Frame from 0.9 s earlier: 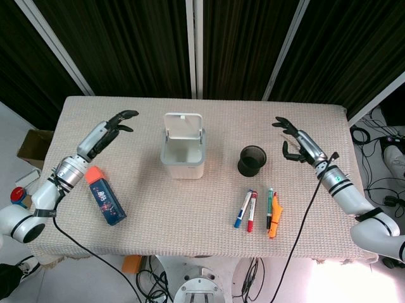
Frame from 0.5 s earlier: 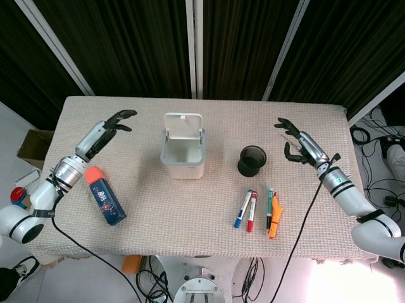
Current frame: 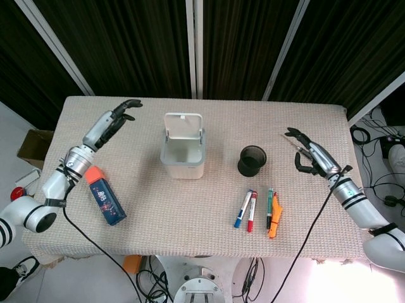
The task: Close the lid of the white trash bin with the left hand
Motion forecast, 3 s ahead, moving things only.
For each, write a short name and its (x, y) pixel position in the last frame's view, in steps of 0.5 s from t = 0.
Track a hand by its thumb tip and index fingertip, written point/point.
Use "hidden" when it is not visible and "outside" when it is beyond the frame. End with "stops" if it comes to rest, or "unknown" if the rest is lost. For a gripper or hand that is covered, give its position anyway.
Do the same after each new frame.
white trash bin lid: (184, 126) (184, 126) (184, 126) (184, 133) (184, 143) stops
left robot hand: (135, 119)/(142, 105) (153, 110)/(157, 102) (172, 123)/(178, 105) (179, 151)/(187, 124) (179, 175)/(187, 142) (180, 186)/(189, 151) (178, 186)/(188, 148)
right robot hand: (298, 152)/(285, 134) (309, 167)/(297, 145) (328, 182)/(317, 157) (335, 182)/(325, 156) (336, 181)/(327, 154) stops

